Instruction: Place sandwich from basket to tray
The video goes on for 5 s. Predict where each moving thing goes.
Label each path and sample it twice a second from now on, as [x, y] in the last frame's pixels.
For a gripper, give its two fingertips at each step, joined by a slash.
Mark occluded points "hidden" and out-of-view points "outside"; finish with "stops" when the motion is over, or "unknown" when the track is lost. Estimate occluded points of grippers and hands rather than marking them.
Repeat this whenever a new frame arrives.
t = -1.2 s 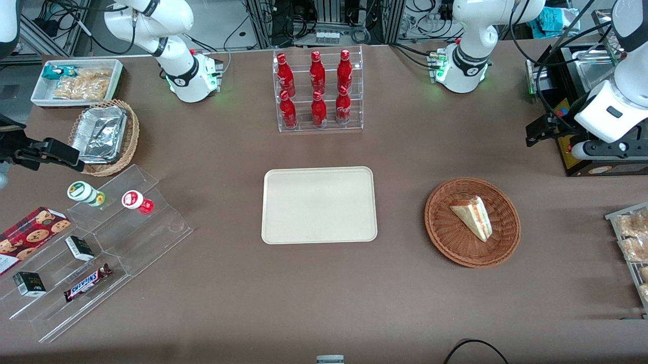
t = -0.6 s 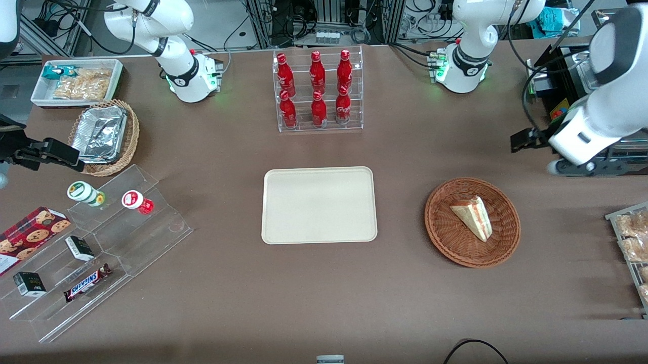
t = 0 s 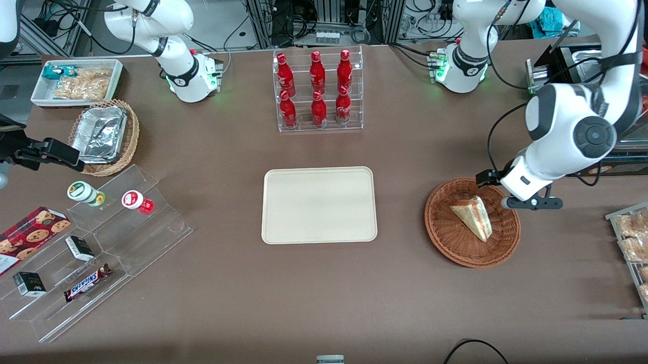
triangular sandwich: [473, 216] [473, 216] [473, 216] [473, 216] [471, 215] [443, 214] [393, 214] [346, 206] [329, 206] [319, 206] [319, 206]
gripper: [480, 186]/[511, 186] [471, 203]/[497, 194] [467, 213]/[485, 195] [465, 218]/[477, 198] [469, 215]/[474, 208] [441, 199]/[446, 197] [391, 198]/[397, 196] [342, 191]/[348, 190] [317, 192]/[322, 191] [308, 195]/[324, 192] [328, 190]/[356, 181]

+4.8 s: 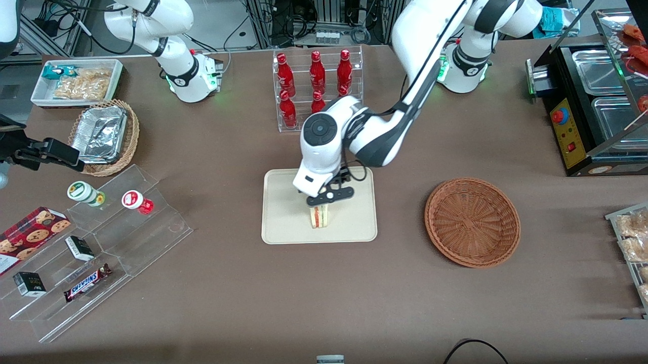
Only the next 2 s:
gripper: [311, 192]/[338, 186] [369, 202]/[397, 189] [433, 193]/[464, 184] [478, 160]/[514, 154] [515, 148]/[553, 149]

